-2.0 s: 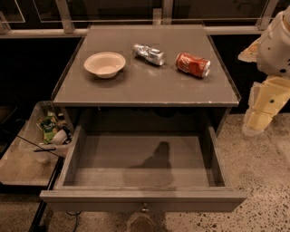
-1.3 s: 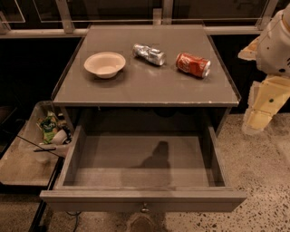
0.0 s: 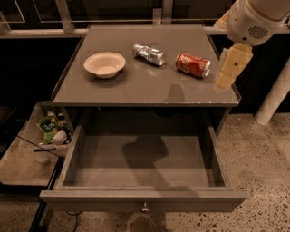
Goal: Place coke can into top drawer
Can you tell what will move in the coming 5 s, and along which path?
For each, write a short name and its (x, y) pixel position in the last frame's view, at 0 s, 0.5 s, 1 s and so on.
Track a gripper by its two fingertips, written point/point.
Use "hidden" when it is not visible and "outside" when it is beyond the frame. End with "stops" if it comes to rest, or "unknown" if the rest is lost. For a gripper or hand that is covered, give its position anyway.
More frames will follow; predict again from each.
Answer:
robot gripper: (219, 90)/(215, 26) (210, 80)/(215, 23) (205, 75)/(217, 25) (207, 75)/(221, 25) (210, 74)/(225, 25) (209, 74)/(225, 26) (204, 74)/(217, 29) (199, 75)/(209, 32) (194, 77)/(204, 37) (190, 80)/(201, 42) (188, 79)/(198, 48)

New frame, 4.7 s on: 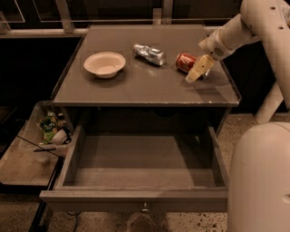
red coke can: (193, 65) (193, 65) (193, 65) (193, 64) (193, 63) (195, 61) (201, 57) (208, 55) (211, 63) (213, 73) (213, 81)
robot gripper: (188, 81)/(199, 44) (188, 78)/(197, 50) (187, 76)/(194, 57) (188, 74)/(194, 56) (188, 72)/(194, 56) (191, 70)/(196, 54) (197, 66)/(202, 50) (203, 64)/(209, 47) (207, 72)/(213, 53) (208, 82)/(214, 62) (208, 92)/(215, 70)

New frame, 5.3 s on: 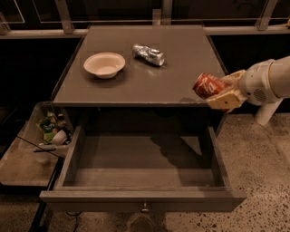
red coke can: (214, 92) (207, 116) (200, 121) (195, 128) (193, 132) (188, 136) (179, 139) (168, 139) (162, 138) (155, 143) (151, 150)
robot gripper: (208, 103)/(217, 81) (200, 126)/(211, 105) (194, 132)/(204, 111) (189, 138)/(199, 119) (188, 142)/(198, 125) (182, 146)/(192, 129) (174, 150)/(183, 131) (164, 150)/(171, 131) (159, 150)/(165, 130) (152, 154)/(158, 135) (148, 161)/(154, 142)

